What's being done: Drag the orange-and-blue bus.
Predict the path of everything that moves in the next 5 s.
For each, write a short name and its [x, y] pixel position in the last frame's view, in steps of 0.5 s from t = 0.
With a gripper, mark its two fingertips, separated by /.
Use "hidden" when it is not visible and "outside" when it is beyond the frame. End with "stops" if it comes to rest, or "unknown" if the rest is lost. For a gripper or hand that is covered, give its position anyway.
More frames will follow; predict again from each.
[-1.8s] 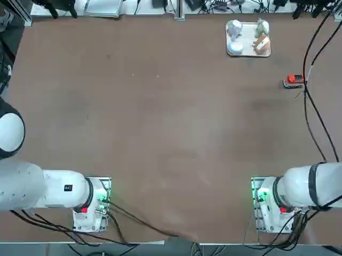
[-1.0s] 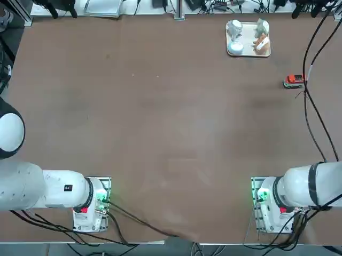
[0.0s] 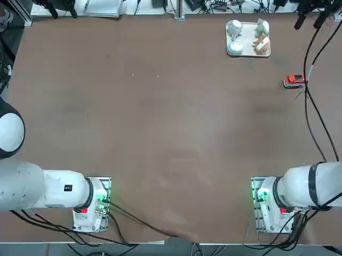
orange-and-blue toy bus: [295, 81] [295, 81] [295, 81] [295, 81] [295, 81] [295, 81] [295, 81] [295, 81] [295, 81] [294, 81] [285, 80]
right gripper: [297, 29]/[316, 28] [307, 38]/[327, 41] [317, 47]/[338, 54] [311, 56]/[328, 67] [302, 63]/[314, 76] [298, 66]/[306, 81] [296, 69]/[303, 84] [294, 73]/[300, 87] [294, 75]/[299, 86] [294, 75]/[298, 86] [285, 74]/[288, 85]

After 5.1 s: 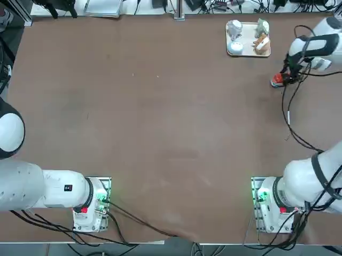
orange-and-blue toy bus: [282, 80] [264, 79] [247, 79] [235, 79] [228, 79] [224, 80] stops
right gripper: [282, 74]/[285, 85] [264, 74]/[267, 85] [247, 74]/[249, 84] [235, 74]/[237, 85] [228, 75]/[230, 85] [224, 75]/[226, 86] [222, 75]/[224, 90] [222, 74]/[225, 90] [229, 64]/[232, 79] [240, 55]/[247, 66] [255, 46]/[268, 54]

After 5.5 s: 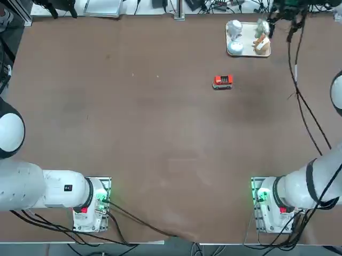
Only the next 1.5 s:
right gripper: [270, 38]/[289, 42] [278, 35]/[297, 36] [286, 32]/[304, 29] [292, 30]/[310, 25]

